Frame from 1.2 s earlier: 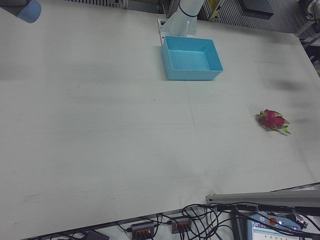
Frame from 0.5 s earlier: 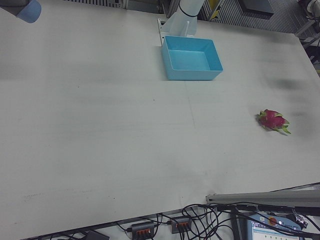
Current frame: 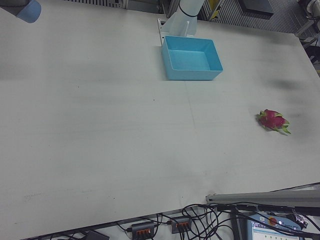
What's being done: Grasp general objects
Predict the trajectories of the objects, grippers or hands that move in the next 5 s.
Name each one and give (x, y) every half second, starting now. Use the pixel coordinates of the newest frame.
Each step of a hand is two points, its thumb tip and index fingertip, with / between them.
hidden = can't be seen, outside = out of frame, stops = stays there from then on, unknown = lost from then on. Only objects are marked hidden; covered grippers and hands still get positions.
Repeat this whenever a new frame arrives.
white five-fingered robot hand: outside outside outside outside (278, 101)/(278, 117) (275, 104)/(274, 120) (269, 107)/(268, 124) (269, 110)/(267, 127) (270, 111)/(270, 129) (270, 112)/(270, 131) (270, 113)/(270, 133)

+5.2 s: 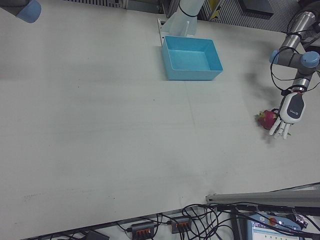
pink dragon fruit: (273, 121) (274, 119) (275, 117) (271, 103) (266, 86) (260, 69) (240, 56) (222, 47) (211, 54) (201, 60) (200, 59)
white five-fingered robot hand: (270, 113)/(270, 134) (272, 112)/(272, 129) (274, 111)/(273, 125) (271, 97)/(268, 109) (267, 81)/(263, 92) (263, 64)/(257, 74) (242, 54)/(236, 60) (224, 45)/(217, 48) (220, 43)/(212, 46) (216, 41)/(207, 44) (221, 48)/(217, 54)

